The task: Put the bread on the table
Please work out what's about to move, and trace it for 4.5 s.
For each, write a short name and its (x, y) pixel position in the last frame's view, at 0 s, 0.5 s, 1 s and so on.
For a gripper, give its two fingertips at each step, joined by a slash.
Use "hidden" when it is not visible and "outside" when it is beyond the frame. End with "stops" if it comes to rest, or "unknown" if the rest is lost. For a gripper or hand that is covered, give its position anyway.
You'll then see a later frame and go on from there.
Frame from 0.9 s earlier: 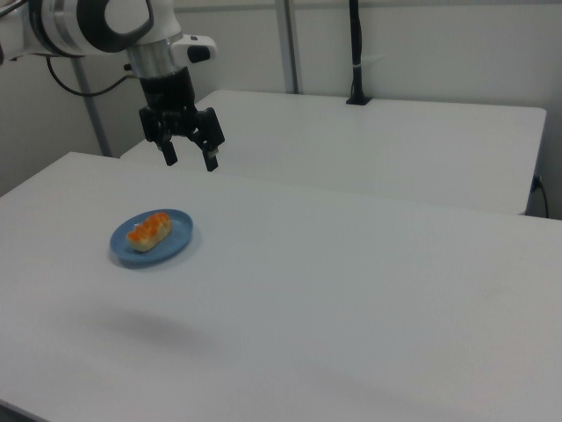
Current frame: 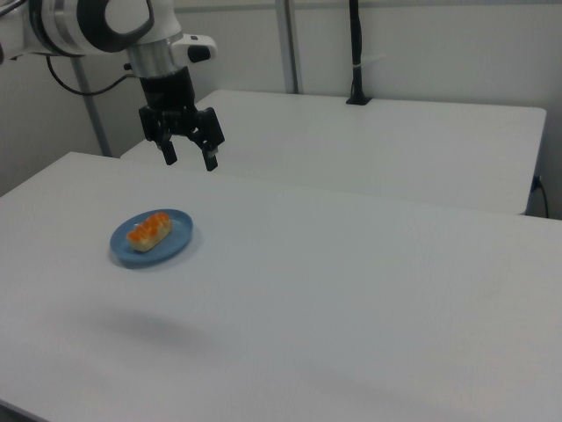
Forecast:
bread roll with orange top: (149, 231) (149, 231) (149, 231) (148, 231) (148, 231) (155, 224) (192, 221) (236, 235) (266, 256) (271, 259)
gripper: (211, 168)/(174, 163) (195, 177)/(158, 170) (170, 198)/(140, 191) (153, 231)/(128, 221) (155, 236)/(133, 225) (155, 233)/(145, 229) (187, 222)/(176, 220) (258, 248)/(244, 246) (284, 263)/(259, 261) (271, 223)/(239, 219)

